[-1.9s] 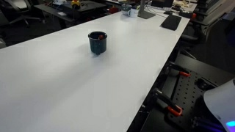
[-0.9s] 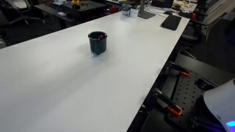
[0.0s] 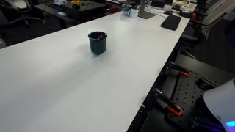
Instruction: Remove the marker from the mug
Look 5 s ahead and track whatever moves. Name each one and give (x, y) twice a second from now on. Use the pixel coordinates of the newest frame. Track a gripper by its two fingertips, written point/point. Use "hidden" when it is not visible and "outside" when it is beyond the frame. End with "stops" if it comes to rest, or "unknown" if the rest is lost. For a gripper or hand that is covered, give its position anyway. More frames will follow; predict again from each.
gripper: outside/(167, 3) outside outside outside outside outside outside outside outside outside outside/(132, 1)

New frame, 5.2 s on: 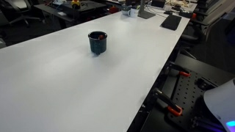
gripper: (132, 2)/(129, 6) (131, 3)/(127, 6) (124, 9)/(122, 14) (114, 20)/(114, 26) (114, 20)/(114, 25) (108, 15)/(107, 21) (107, 17)/(106, 22) (108, 22)/(107, 27) (109, 29)/(109, 34) (106, 30)/(106, 36) (103, 32)/(103, 37)

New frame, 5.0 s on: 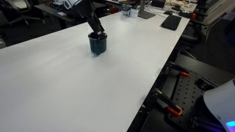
marker with red cap: (99, 42) (99, 42) (99, 42) (99, 42) (97, 41) (94, 40) stops
gripper: (103, 32)/(103, 37) (103, 32)/(103, 37) (103, 32)/(103, 37) (103, 33)/(104, 38) (104, 36)/(104, 38) (104, 37)/(104, 37) (104, 36)/(104, 38) (102, 34)/(103, 38) (101, 31)/(102, 37) (100, 28)/(101, 34) (100, 28)/(100, 34)

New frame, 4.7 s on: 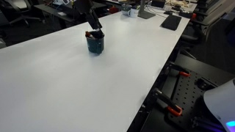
gripper: (100, 28)/(101, 34) (98, 28)/(98, 34) (95, 30)/(97, 36) (95, 30)/(97, 36) (91, 30)/(92, 35) (90, 30)/(91, 36) (91, 33)/(92, 37) (92, 35)/(92, 36) (91, 34)/(91, 36) (85, 27)/(86, 29) (85, 23)/(86, 25)

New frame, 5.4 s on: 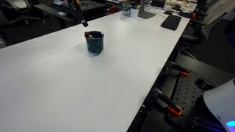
gripper: (85, 23)/(86, 26) (84, 22)/(86, 27) (84, 21)/(87, 28) (85, 24)/(88, 31) (86, 29)/(90, 35) (84, 33)/(89, 38) (83, 34)/(88, 39) stops

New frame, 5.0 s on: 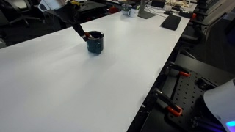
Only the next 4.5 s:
gripper: (82, 34)/(87, 40) (82, 34)/(87, 41) (82, 35)/(88, 42) (79, 35)/(85, 42) (75, 31)/(81, 40) (74, 28)/(81, 37) (74, 28)/(81, 38) (78, 31)/(84, 41) (83, 30)/(88, 41) (83, 30)/(89, 41)

